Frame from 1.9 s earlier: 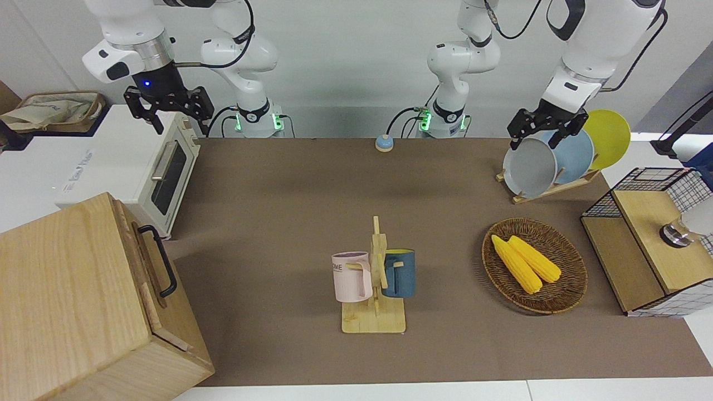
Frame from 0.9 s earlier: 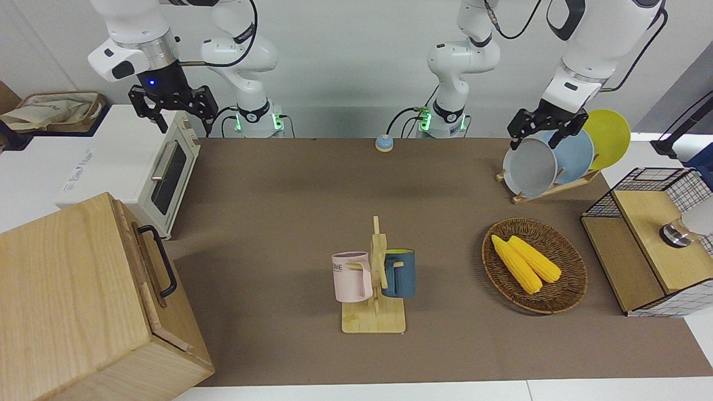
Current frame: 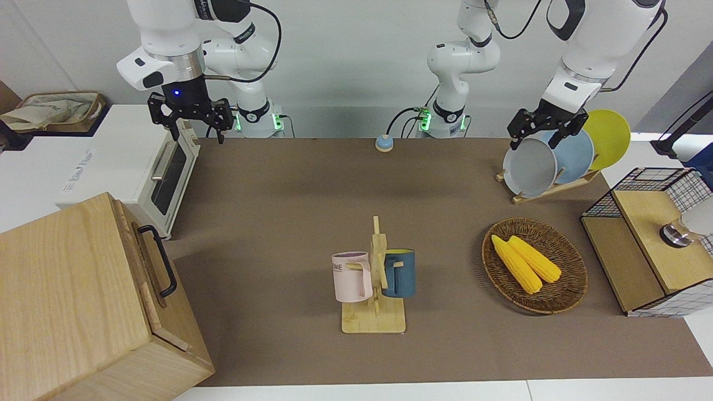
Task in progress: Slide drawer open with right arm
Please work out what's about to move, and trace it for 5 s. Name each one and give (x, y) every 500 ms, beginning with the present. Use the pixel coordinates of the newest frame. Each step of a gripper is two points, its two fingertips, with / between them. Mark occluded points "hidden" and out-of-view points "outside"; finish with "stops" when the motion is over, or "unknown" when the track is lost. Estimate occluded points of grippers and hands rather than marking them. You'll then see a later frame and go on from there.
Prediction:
robot's right gripper: (180, 138)/(221, 142) (181, 143)/(223, 153) (184, 152)/(225, 166) (192, 161)/(227, 180) (210, 170)/(239, 192) (206, 174)/(228, 197) (207, 183)/(225, 202) (206, 188)/(219, 205) (195, 198)/(207, 213) (170, 215)/(184, 228) (148, 230)/(165, 242)

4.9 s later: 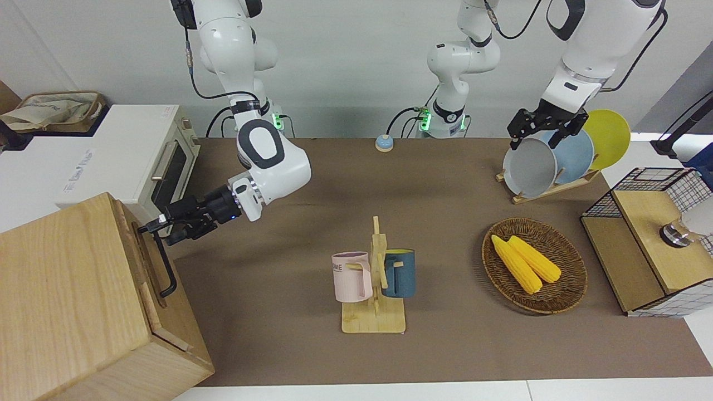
wooden drawer with black handle: (89, 304) (89, 304) (89, 304) (89, 304) (89, 304) (101, 298) (112, 293) (124, 287) (140, 279) (158, 270) (171, 263)
small green box: hidden hidden hidden hidden hidden hidden hidden (140, 266) (156, 257) (175, 247) (188, 240)
robot's right gripper: (149, 230)/(165, 242) (143, 230)/(160, 245) (138, 235)/(158, 253) (139, 238)/(157, 254) (149, 248)/(153, 251) (150, 248)/(154, 251) (164, 241)/(168, 244) (182, 232)/(186, 235) (199, 223)/(203, 227) (218, 213)/(221, 217) (232, 205)/(235, 209)

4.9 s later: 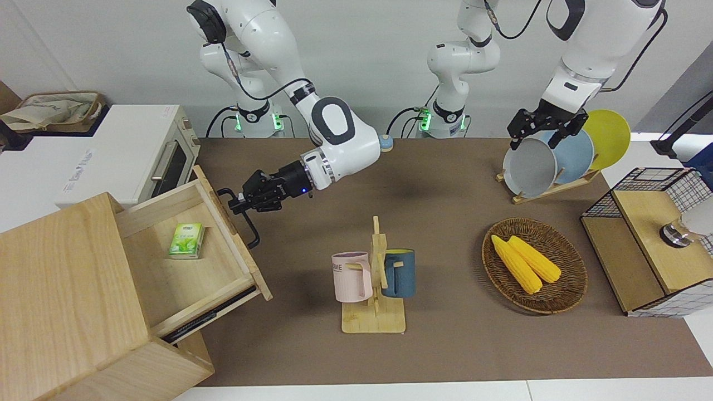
wooden drawer with black handle: (169, 264) (175, 261) (180, 258) (186, 256) (191, 253) (196, 251) (198, 250) stops
small green box: (186, 241) (192, 237) (198, 234) (204, 230) (210, 227) (215, 224) (218, 224) stops
robot's right gripper: (229, 207)/(232, 211) (240, 201)/(243, 205) (245, 198)/(248, 202) (252, 193)/(255, 197) (255, 192)/(258, 195) (259, 188)/(262, 191) (260, 186)/(263, 190) (259, 167)/(268, 181) (259, 162)/(272, 182) (263, 159)/(275, 180) (273, 156)/(287, 175)

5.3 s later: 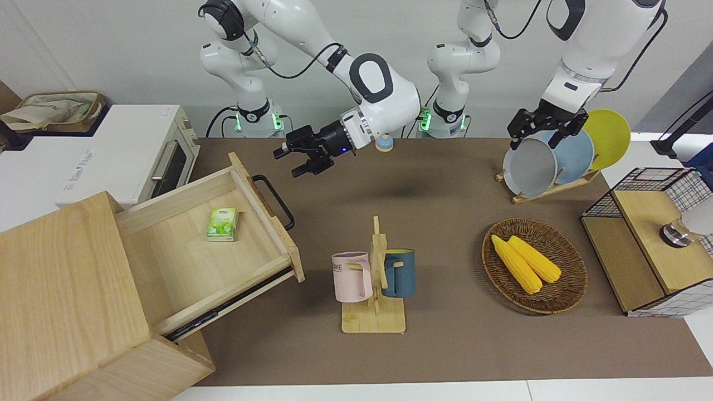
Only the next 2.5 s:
robot's right gripper: (277, 157)/(295, 174) (279, 151)/(307, 165) (254, 155)/(291, 164) (213, 148)/(256, 153) (197, 140)/(238, 144) (194, 141)/(234, 142)

